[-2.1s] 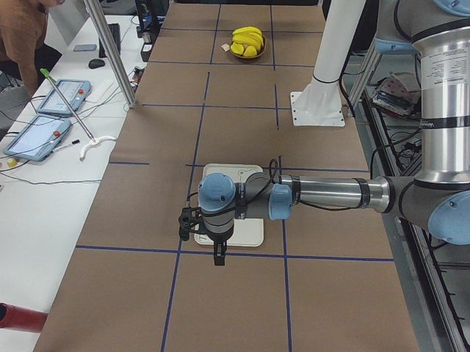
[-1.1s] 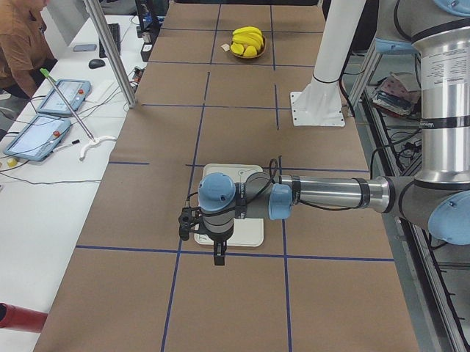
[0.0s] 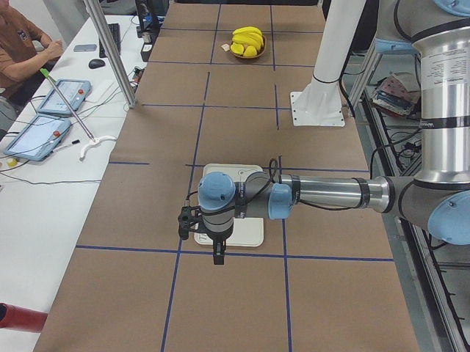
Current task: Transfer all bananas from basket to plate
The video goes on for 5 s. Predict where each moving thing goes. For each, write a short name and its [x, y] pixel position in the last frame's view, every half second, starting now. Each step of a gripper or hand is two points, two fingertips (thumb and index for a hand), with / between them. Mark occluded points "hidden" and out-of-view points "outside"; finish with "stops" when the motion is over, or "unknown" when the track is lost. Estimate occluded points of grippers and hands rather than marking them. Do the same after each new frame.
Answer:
yellow banana: [249, 31] [249, 31] [249, 31] [249, 31] [249, 31] [249, 31] [249, 30] [251, 27] [252, 23] [253, 19] [238, 10]
hand on the left: [59, 43]/[63, 48] [78, 44]/[84, 48] [91, 45]/[98, 48] stops
hand on the right: [56, 49]/[60, 52] [54, 55]/[57, 59] [52, 59]/[55, 64] stops
robot's right gripper: outside [247, 4]/outside [250, 16]/[249, 11] [253, 25]/[252, 22] [255, 29]/[253, 25] [255, 31]/[254, 27] [255, 32]/[253, 28] [255, 32]/[254, 30] [256, 29]/[255, 27] [260, 19]/[259, 17] [248, 5]/[247, 3]

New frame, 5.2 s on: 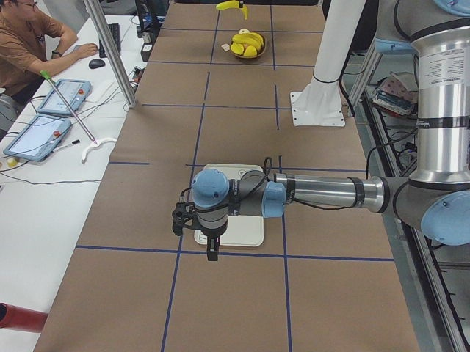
yellow banana: [233, 6] [222, 28] [222, 44] [231, 57] [237, 66] [240, 67] [242, 68] [238, 89] [233, 114] [227, 139] [227, 163]
robot's left gripper: [214, 255]/[216, 227] [198, 232]/[201, 206] [185, 175]/[188, 154] [192, 125]/[190, 106] [214, 86]/[209, 66] [232, 71]/[227, 51] [234, 69]/[230, 55] [232, 68]/[230, 61] [228, 79]/[226, 71] [220, 132]/[218, 125] [222, 184]/[221, 177]
robot's right gripper: [241, 8]/[239, 6] [227, 29]/[227, 28] [232, 51]/[232, 49] [239, 65]/[239, 64] [244, 67]/[244, 67] [245, 66]/[245, 66] [247, 66]/[247, 67] [249, 65]/[248, 66] [251, 59]/[249, 61] [248, 52]/[247, 53] [242, 49]/[242, 50]

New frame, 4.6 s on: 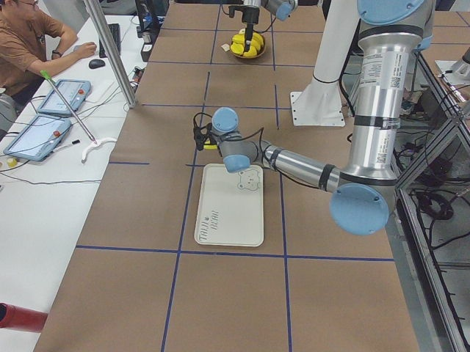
yellow banana: [226, 145] [227, 169] [228, 192] [228, 216] stops
robot's left gripper: [220, 148]/[218, 140] [223, 191]/[221, 184] [221, 215]/[220, 207] [218, 225]/[217, 211] [213, 214]/[211, 193] [209, 197]/[207, 176] [208, 193]/[206, 172] [207, 188]/[204, 167] stops
robot's right gripper: [247, 51]/[245, 52] [241, 49]/[241, 49] [240, 49]/[241, 50] [240, 49]/[241, 49] [240, 45]/[242, 44] [242, 42]/[245, 38] [243, 40]/[246, 32] [244, 43]/[247, 33] [244, 46]/[248, 35] [246, 44]/[249, 35] [248, 46]/[251, 37]

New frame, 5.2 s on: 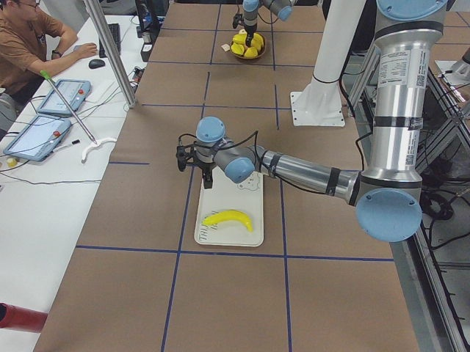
yellow banana: [248, 40] [248, 40] [246, 34] [244, 28] [242, 23] [244, 39] [246, 55] [248, 72] stops
robot's left gripper: [206, 186]/[204, 165] [206, 186]/[204, 166] [206, 185]/[204, 165] [206, 186]/[204, 165] [207, 185]/[205, 165] [204, 167]/[203, 147] [209, 126]/[205, 106] [225, 93]/[219, 74] [232, 85]/[225, 67] [239, 83]/[233, 65] [241, 81]/[237, 69]
robot's right gripper: [249, 47]/[252, 38] [250, 46]/[252, 38] [250, 45]/[252, 38] [248, 36]/[250, 31] [243, 24]/[245, 19] [242, 39]/[242, 36] [248, 63]/[247, 61] [248, 72]/[247, 71] stops

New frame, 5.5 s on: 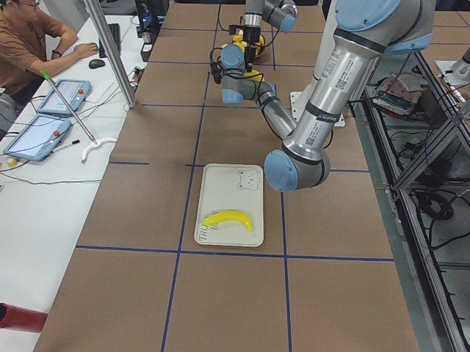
yellow banana: [248, 75] [239, 106] [231, 137] [229, 167] [230, 197] [229, 205] [228, 207] stops
robot's left gripper: [240, 79]/[238, 73] [233, 87]/[231, 81] [223, 133]/[221, 127] [226, 181]/[224, 175] [223, 204]/[222, 197] [222, 208]/[220, 191] [221, 188]/[218, 168] [221, 176]/[218, 156] [220, 173]/[217, 153] stops
robot's right gripper: [248, 72]/[246, 71] [249, 66]/[246, 66] [239, 57]/[238, 56] [231, 53]/[231, 51] [230, 53]/[230, 51] [226, 49]/[227, 47] [230, 39]/[231, 34] [244, 32]/[244, 24] [250, 34]/[250, 26] [249, 40]/[251, 32] [249, 41]/[251, 35]

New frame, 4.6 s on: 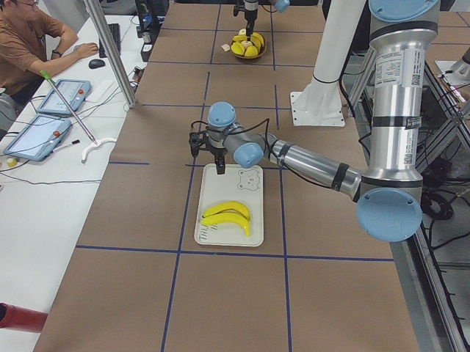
yellow banana: [250, 37] [250, 37] [250, 37] [250, 37] [250, 37] [250, 37] [250, 35] [250, 33] [250, 33] [246, 42] [242, 51]
robot's left gripper: [219, 172]/[217, 152] [219, 171]/[217, 151] [219, 172]/[217, 152] [219, 172]/[217, 152] [219, 172]/[217, 152] [219, 172]/[217, 152] [219, 172]/[217, 152] [219, 172]/[217, 153] [219, 172]/[217, 152] [218, 165]/[216, 145] [217, 129]/[216, 111]
robot's right gripper: [248, 40]/[251, 33] [249, 41]/[252, 35] [251, 41]/[253, 34] [252, 40]/[254, 34] [251, 41]/[253, 36] [251, 41]/[252, 37] [250, 42]/[252, 38] [250, 41]/[252, 38] [254, 29]/[255, 26] [246, 27]/[246, 24] [239, 47]/[238, 45]

